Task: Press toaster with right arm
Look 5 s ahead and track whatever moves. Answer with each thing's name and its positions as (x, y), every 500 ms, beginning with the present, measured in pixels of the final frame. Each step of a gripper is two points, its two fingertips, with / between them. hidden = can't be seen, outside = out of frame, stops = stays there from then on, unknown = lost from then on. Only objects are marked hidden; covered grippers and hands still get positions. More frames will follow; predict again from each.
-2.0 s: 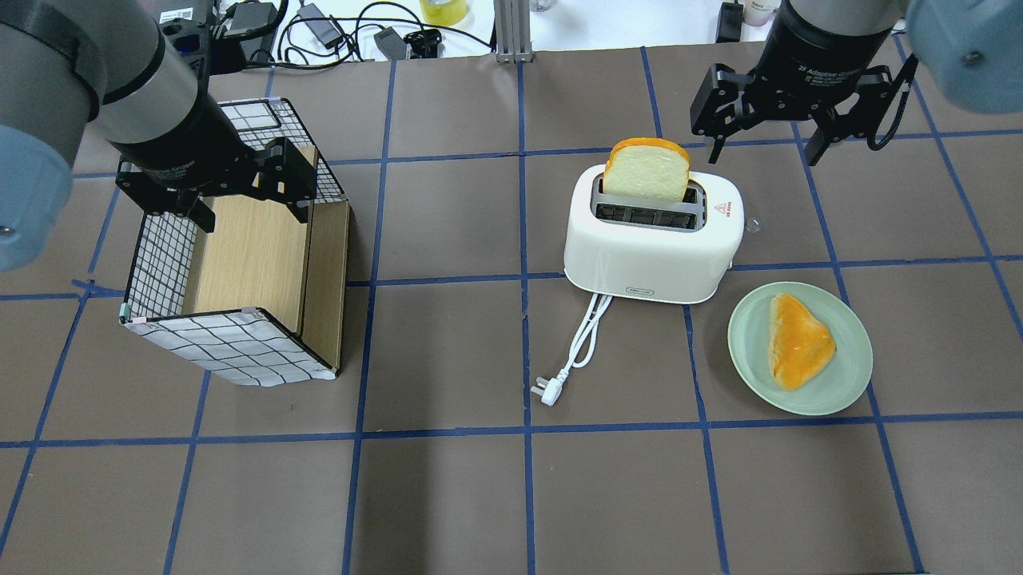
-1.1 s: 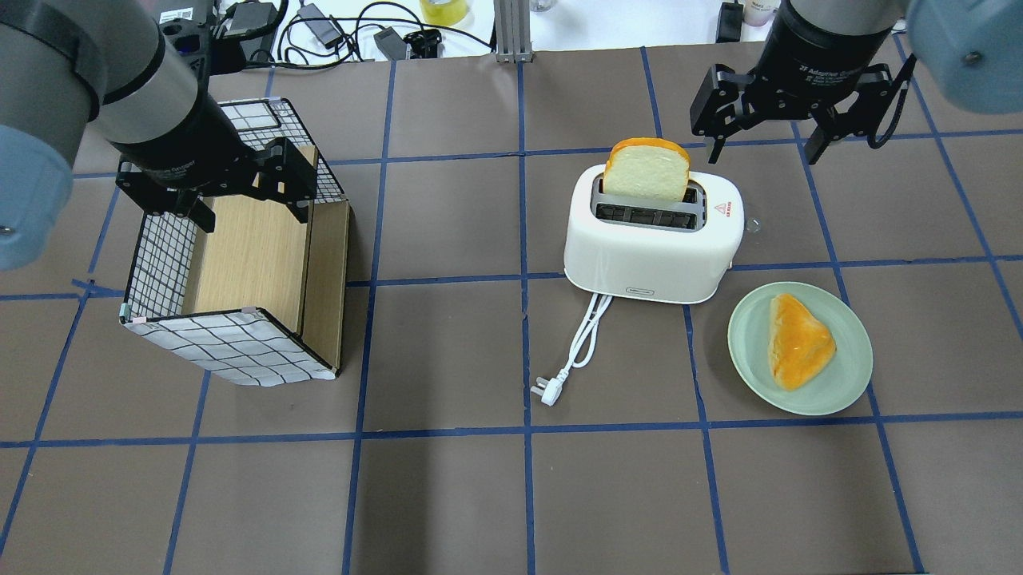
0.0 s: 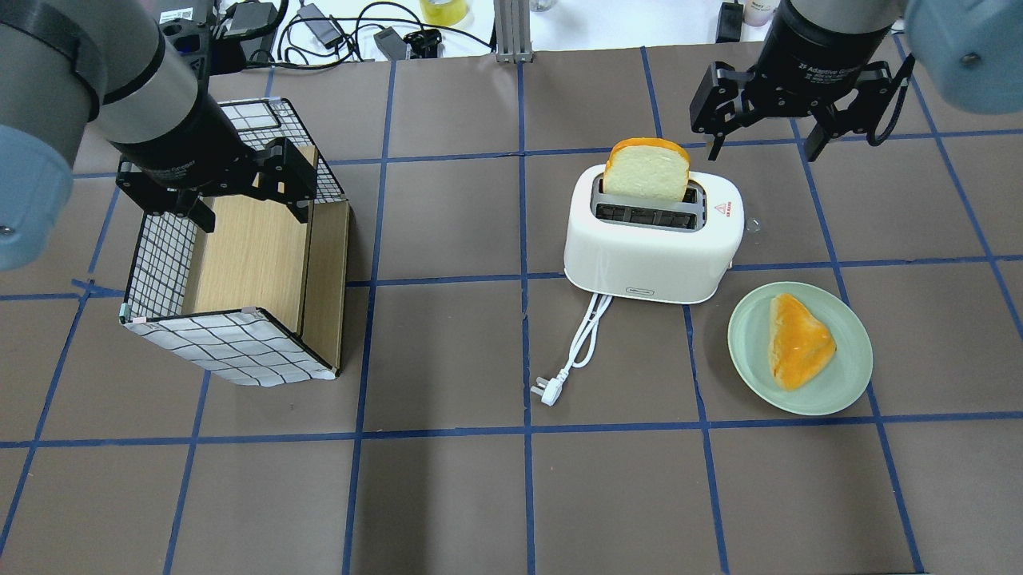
robot's right gripper: (715, 151)/(804, 152) (770, 135)/(853, 131) (823, 136)/(841, 136) (821, 130)/(823, 130) (800, 136)/(800, 136) (823, 161)/(823, 162) (796, 188)/(797, 188) (781, 186)/(781, 186) (765, 178)/(765, 178) (745, 205)/(746, 205) (752, 213)/(753, 213)

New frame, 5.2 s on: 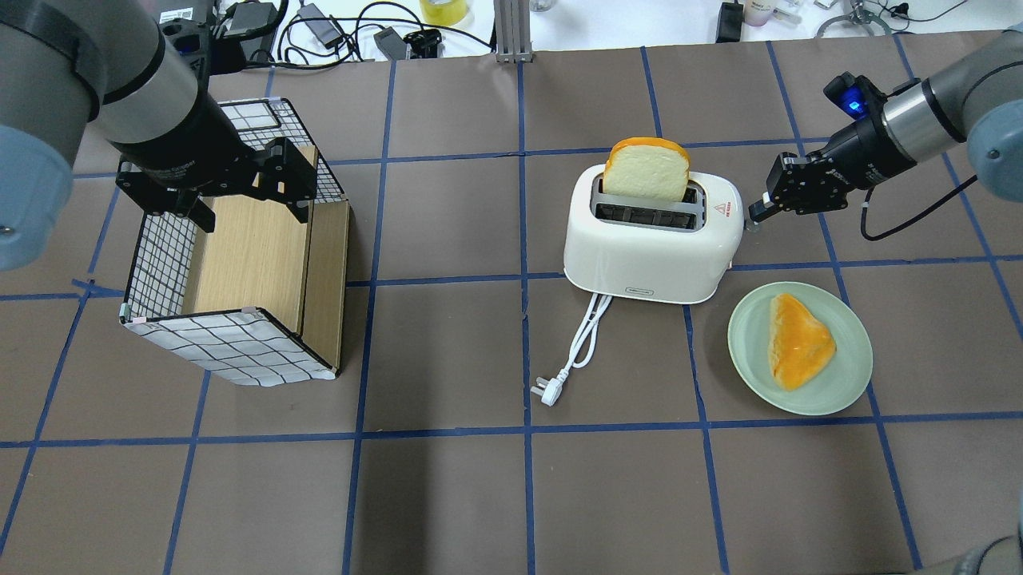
white bread slice: (646, 176) (649, 185) (652, 194) (651, 200) (649, 190) (647, 168) stops
robot's right gripper: (752, 216)/(752, 217) (752, 227)/(753, 227) (752, 235)/(753, 235) (753, 245)/(754, 245) (763, 255)/(763, 255) (774, 249)/(774, 249) (840, 197)/(857, 199) (880, 146)/(946, 149) (884, 108)/(969, 115) (785, 104)/(874, 114) (719, 108)/(808, 120)

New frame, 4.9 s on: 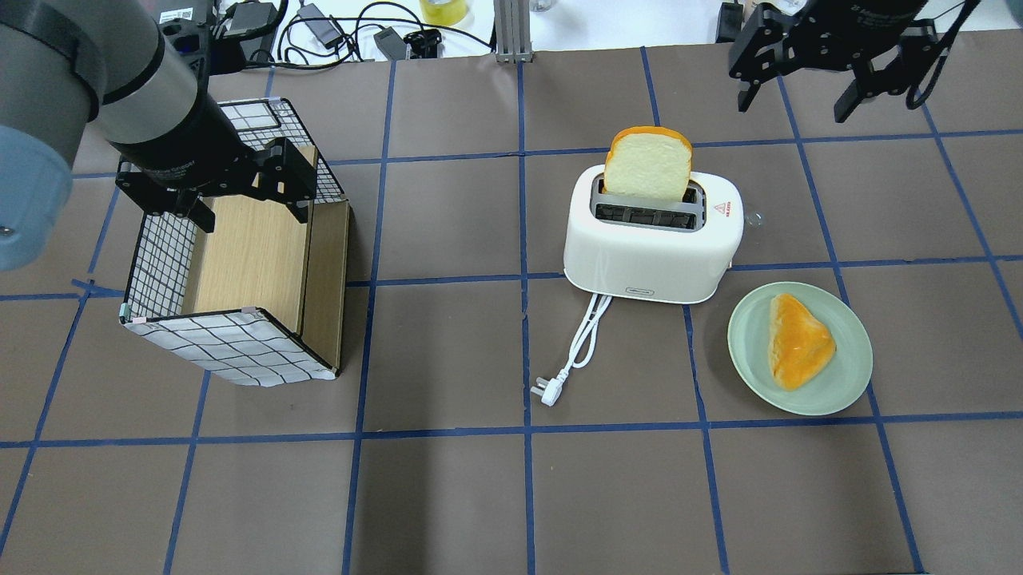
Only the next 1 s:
robot's right gripper: (728, 107)/(817, 118) (704, 111)/(792, 121) (709, 119)/(799, 120)

